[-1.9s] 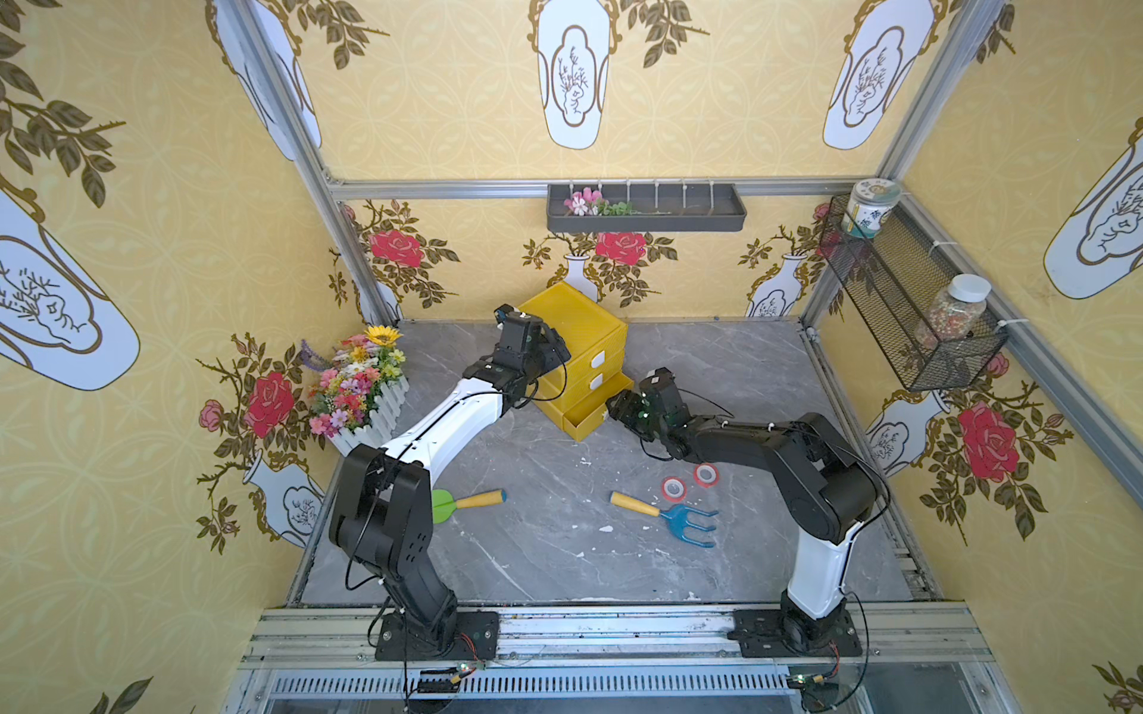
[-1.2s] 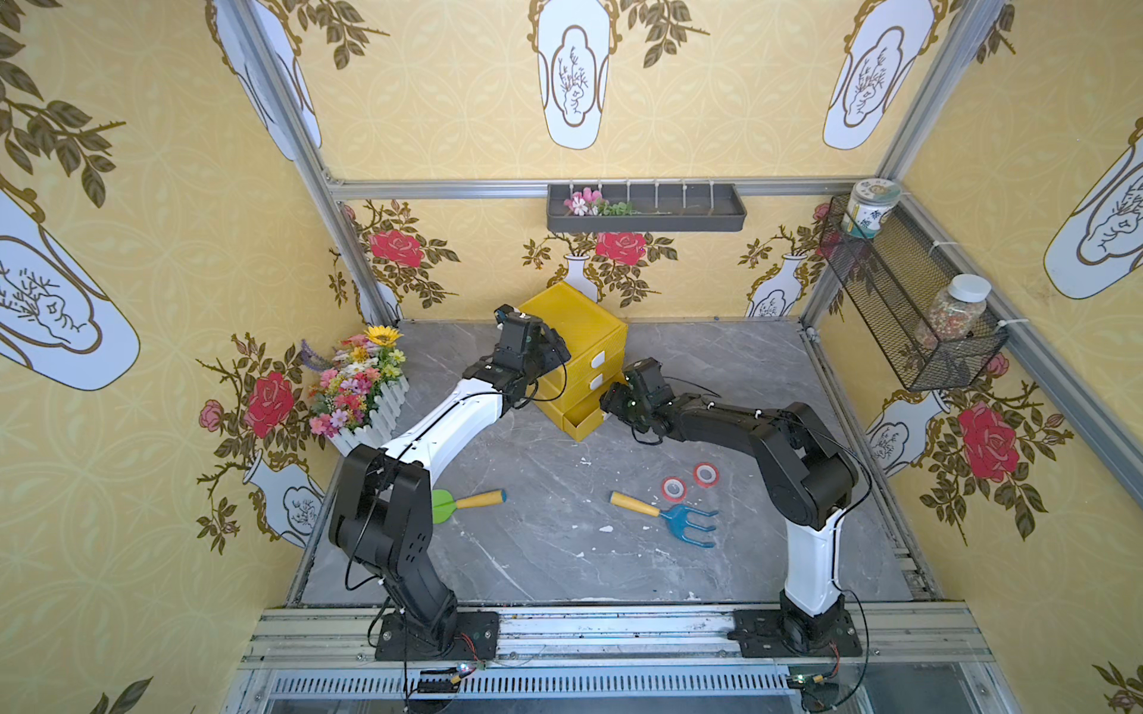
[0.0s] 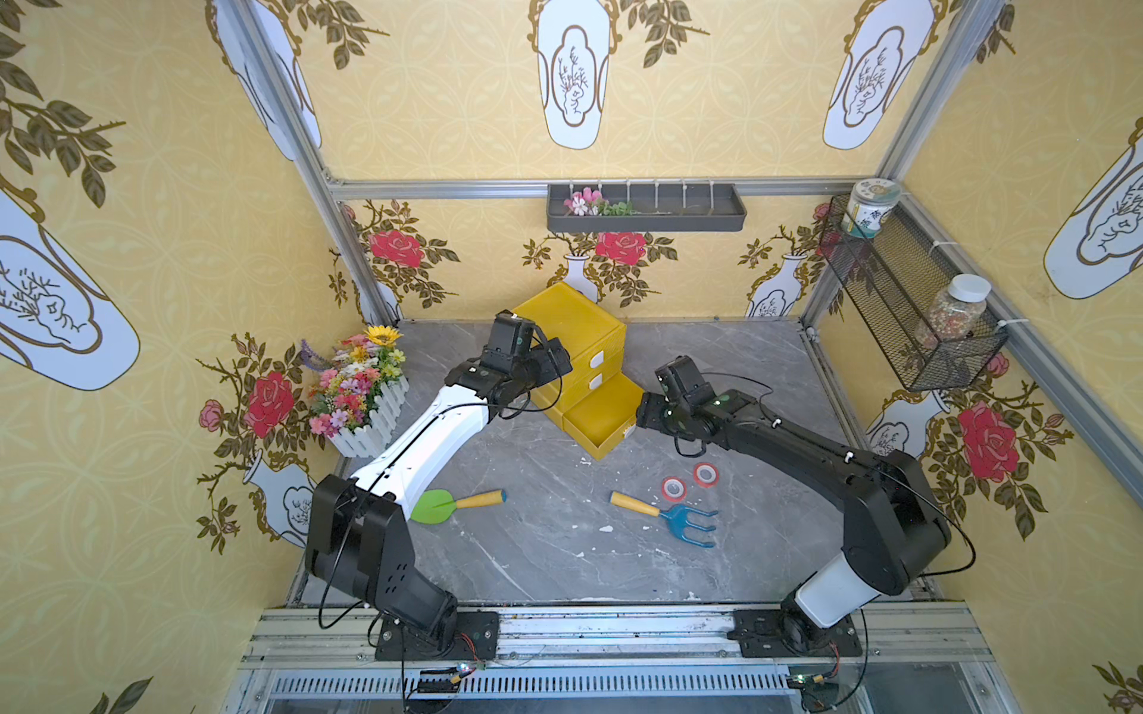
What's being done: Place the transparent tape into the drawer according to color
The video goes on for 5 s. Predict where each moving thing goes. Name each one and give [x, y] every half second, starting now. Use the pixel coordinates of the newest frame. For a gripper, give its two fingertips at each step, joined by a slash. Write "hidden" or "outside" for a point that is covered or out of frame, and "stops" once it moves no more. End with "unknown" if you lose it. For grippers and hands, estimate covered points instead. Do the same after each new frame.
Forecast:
red tape roll: [673, 487] [673, 487] hidden hidden hidden hidden hidden [604, 414] stops
left gripper: [555, 341]/[571, 368] [555, 377]/[570, 405] [555, 391]/[570, 419] [555, 393]/[569, 421] [554, 396]/[569, 424] [554, 399]/[568, 427] [553, 402]/[567, 431] [552, 403]/[566, 432] [551, 406]/[565, 434] stops
right gripper: [638, 423]/[641, 402] [649, 474]/[650, 448] [655, 498]/[654, 469] [650, 489]/[649, 461] [641, 470]/[640, 444] [632, 452]/[632, 426] [613, 430]/[613, 406] [602, 422]/[602, 399] [623, 432]/[624, 401] [664, 459]/[667, 427] [689, 477]/[693, 446]

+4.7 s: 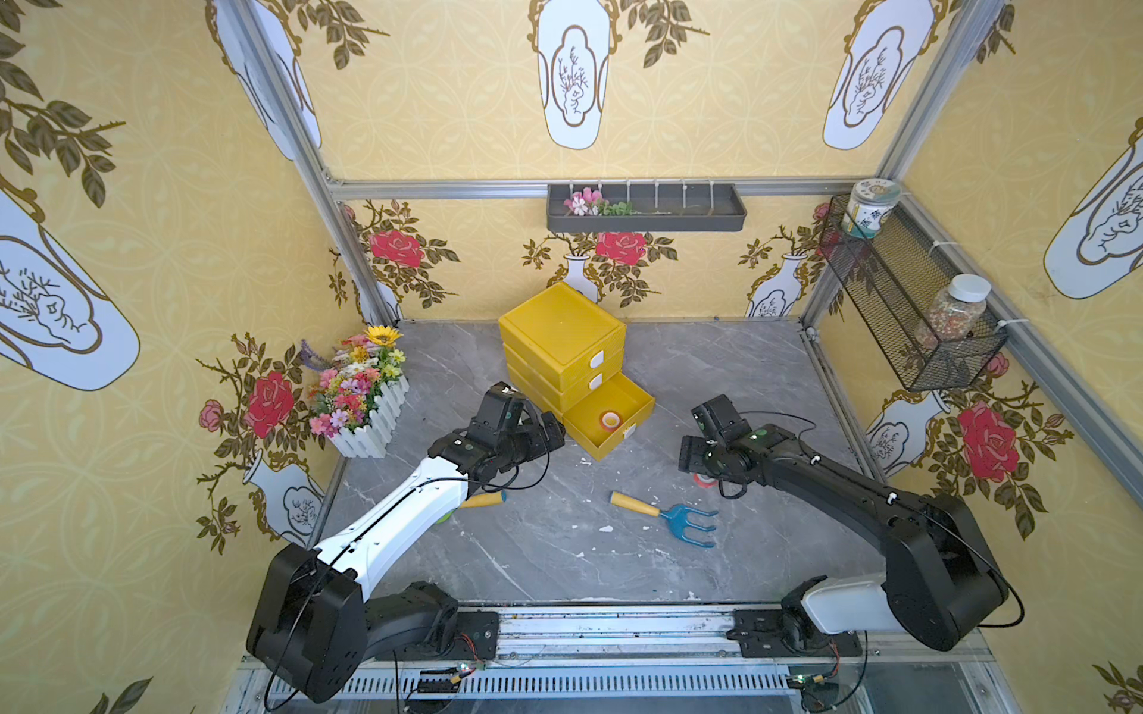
red tape roll: [705, 475] [705, 475] [703, 474] [699, 473] [693, 473] [688, 473] hidden [679, 477] hidden hidden [584, 425]
right gripper: [680, 469]/[684, 437] [689, 479]/[692, 449] [686, 479]/[689, 450] [682, 476]/[686, 447] [676, 476]/[679, 447] [671, 479]/[673, 449] [668, 481]/[670, 452] [660, 476]/[661, 452] [636, 448]/[636, 425] [596, 430]/[596, 406] [587, 430]/[585, 404]

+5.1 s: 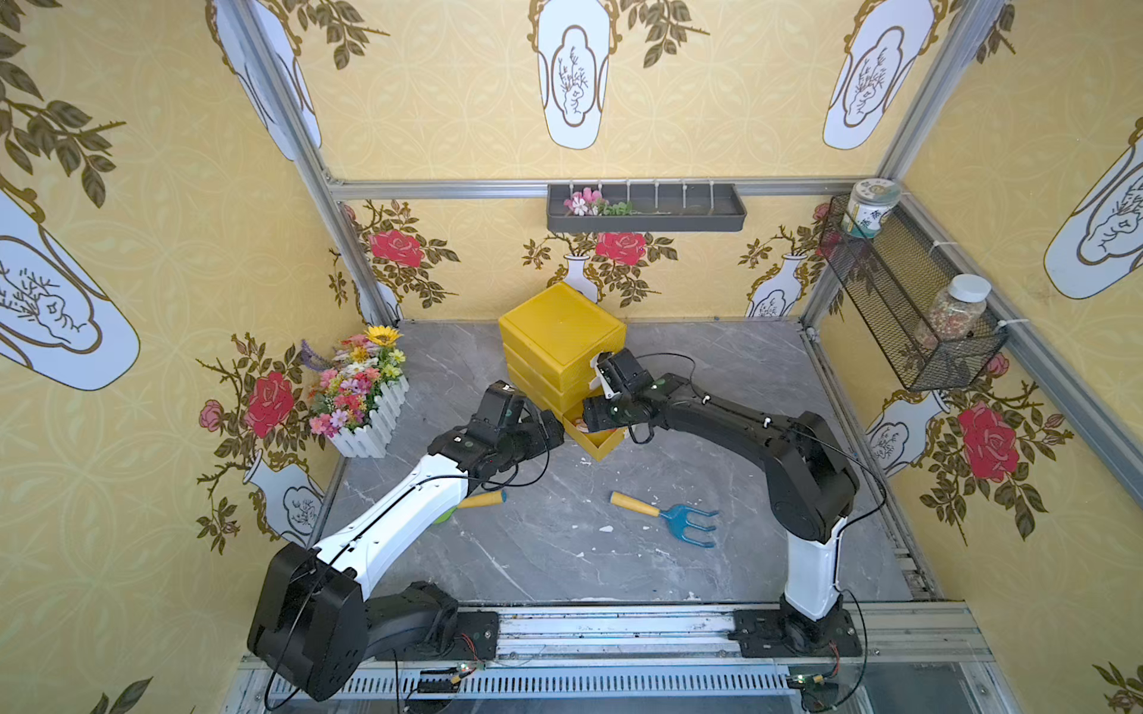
yellow plastic drawer: [604, 412] [604, 412] [604, 412] [603, 412] [591, 403] [574, 391] stops
left gripper: [548, 411]/[563, 441] [542, 374]/[557, 403] [537, 335]/[553, 363] [541, 332]/[557, 359] [542, 331]/[558, 358] [543, 330]/[559, 357] [540, 335]/[556, 363] [510, 355]/[526, 383] [480, 379]/[495, 407] [454, 414]/[476, 423] [437, 425]/[467, 417]
right gripper: [586, 430]/[584, 403] [612, 433]/[611, 409] [638, 437]/[636, 422] [635, 439]/[633, 429] [612, 427]/[611, 418] [590, 416]/[589, 408] [595, 411]/[593, 400] [628, 416]/[628, 399] [661, 419]/[664, 395] [685, 413]/[686, 392] [696, 415]/[691, 393]

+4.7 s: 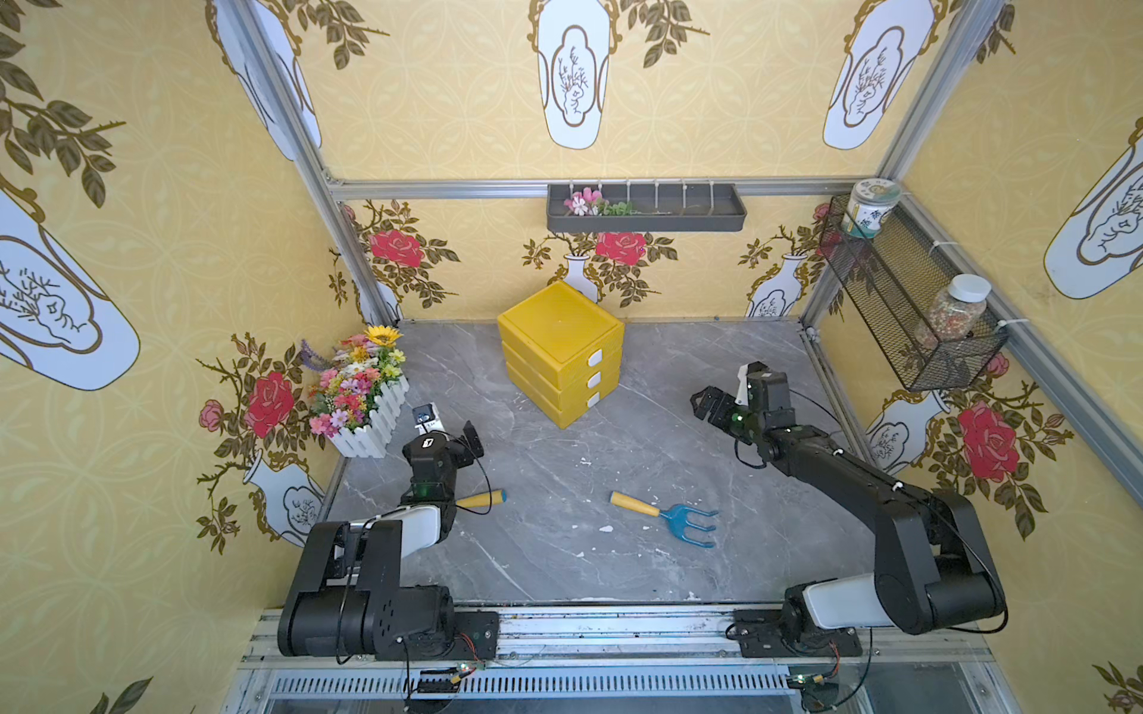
left gripper: [441, 430]/[470, 421] [434, 421]/[464, 412] [424, 425]/[463, 419] stops
right gripper: [695, 414]/[693, 394] [697, 416]/[689, 391] [708, 411]/[705, 383] [725, 429]/[727, 401] [738, 461]/[743, 434] [732, 464]/[734, 434] stops

